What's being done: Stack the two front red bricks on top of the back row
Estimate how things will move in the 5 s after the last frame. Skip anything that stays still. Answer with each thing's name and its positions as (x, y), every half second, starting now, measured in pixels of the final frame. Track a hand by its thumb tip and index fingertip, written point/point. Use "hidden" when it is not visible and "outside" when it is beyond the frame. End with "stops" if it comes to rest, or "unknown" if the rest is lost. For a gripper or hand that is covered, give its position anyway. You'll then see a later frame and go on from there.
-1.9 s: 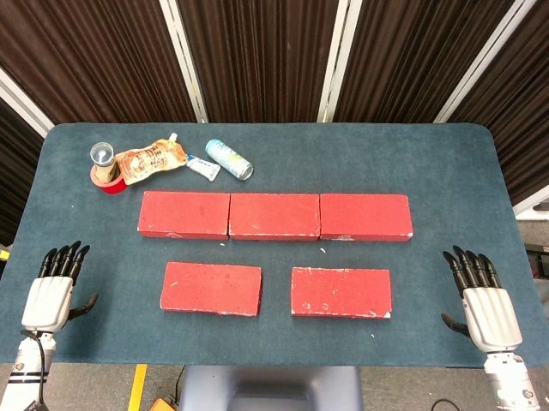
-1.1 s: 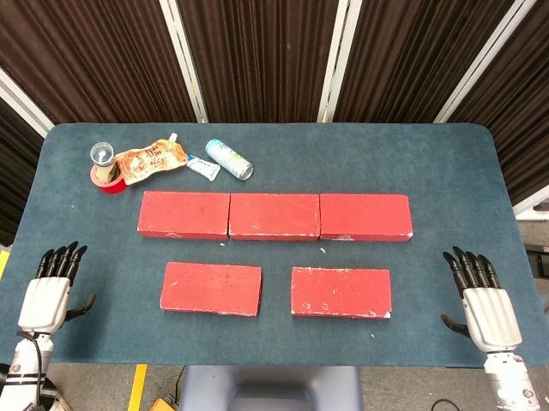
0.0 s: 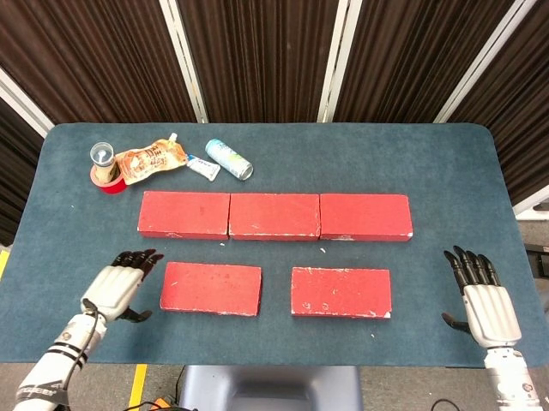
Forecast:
red brick: (211, 289) (211, 289) (211, 289) (211, 289) (211, 289) (211, 289) (211, 288) (210, 287) (210, 283) (201, 280) (194, 248)
left robot hand: (150, 313)/(163, 255) (182, 312)/(192, 254) (200, 314)/(210, 258) (210, 317)/(220, 259) (217, 318)/(227, 261) (219, 316)/(229, 261) (215, 315)/(226, 260) (213, 313)/(224, 259) (210, 310)/(222, 256) (202, 307)/(214, 252) (197, 276)/(206, 219)

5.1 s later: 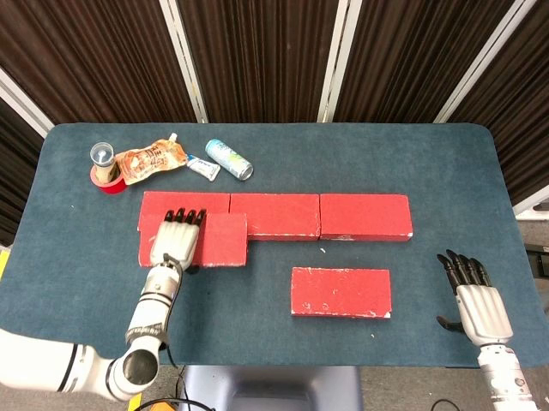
red brick: (193, 240) (214, 218) (226, 212) (234, 215) (241, 217) (242, 214) (243, 213) stops
left robot hand: (196, 269)/(204, 211) (216, 244)/(223, 190) (227, 238)/(232, 184) (233, 240)/(240, 188) (240, 241)/(247, 190) (242, 238)/(249, 187) (243, 237)/(252, 186) stops

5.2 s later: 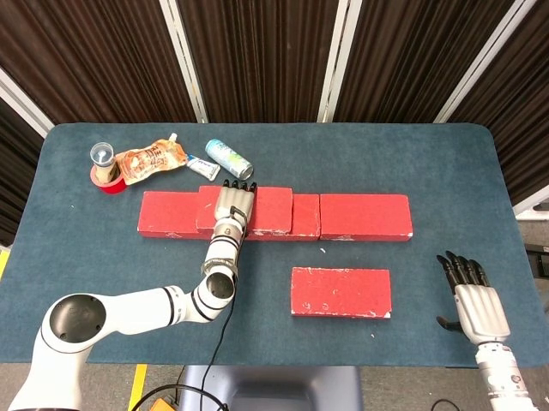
red brick: (244, 211) (242, 209) (232, 208) (231, 210) (234, 212) stops
left robot hand: (243, 235)/(255, 183) (240, 233)/(252, 182) (234, 232)/(243, 182) (233, 234)/(241, 183) (235, 235)/(243, 185) (237, 236)/(244, 185) (238, 236)/(245, 185) (238, 236)/(245, 185) (238, 236)/(246, 184) (237, 224)/(244, 170) (215, 203)/(219, 146)

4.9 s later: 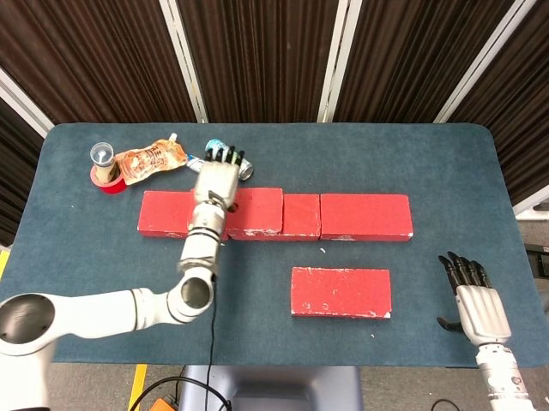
left robot hand: (237, 207)/(242, 152) (137, 201)/(136, 142) (82, 251)/(78, 195) (80, 273)/(71, 220) (78, 286)/(68, 233) (79, 290)/(70, 237) (81, 295)/(70, 244) stops
right robot hand: (437, 318)/(439, 256) (438, 317)/(440, 255) (438, 317)/(439, 255) (428, 320)/(427, 258) (395, 319)/(390, 257) (357, 315)/(344, 255) (352, 319)/(335, 259) (352, 322)/(332, 264) (352, 322)/(331, 266) (351, 321)/(332, 265) (348, 320)/(331, 265)

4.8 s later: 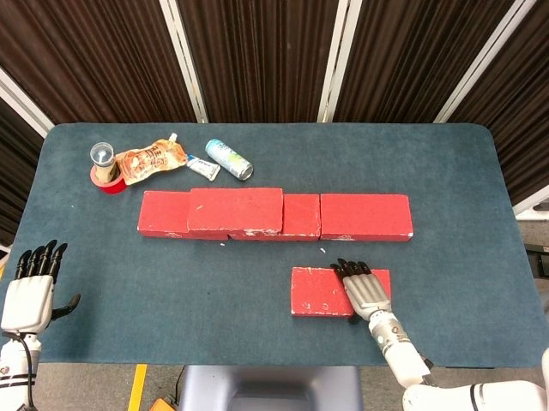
red brick with white scuffs: (341, 293) (339, 291) (337, 275) (349, 234) (361, 217) (358, 211) (347, 211) (340, 209) (332, 210) stops
right robot hand: (349, 320)/(331, 265) (346, 319)/(330, 264) (346, 303)/(327, 249) (357, 263)/(338, 207) (369, 245)/(348, 191) (365, 238)/(346, 186) (353, 237)/(335, 187) (347, 234)/(329, 183) (340, 234)/(323, 183) stops

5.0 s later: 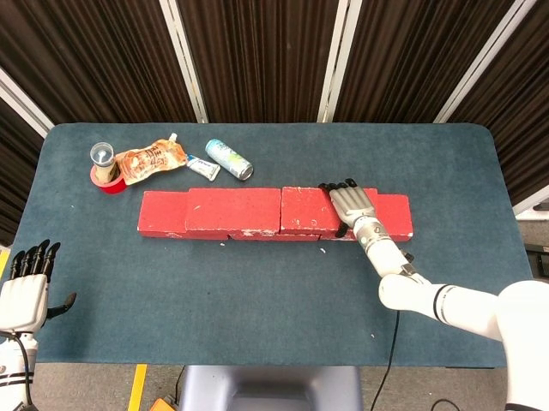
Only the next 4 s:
right robot hand: (336, 236)/(319, 186) (336, 236)/(319, 185) (338, 235)/(319, 185) (339, 235)/(320, 185) (337, 235)/(318, 185) (336, 235)/(317, 185) (334, 235)/(317, 184) (329, 234)/(311, 182) (359, 235)/(341, 173)

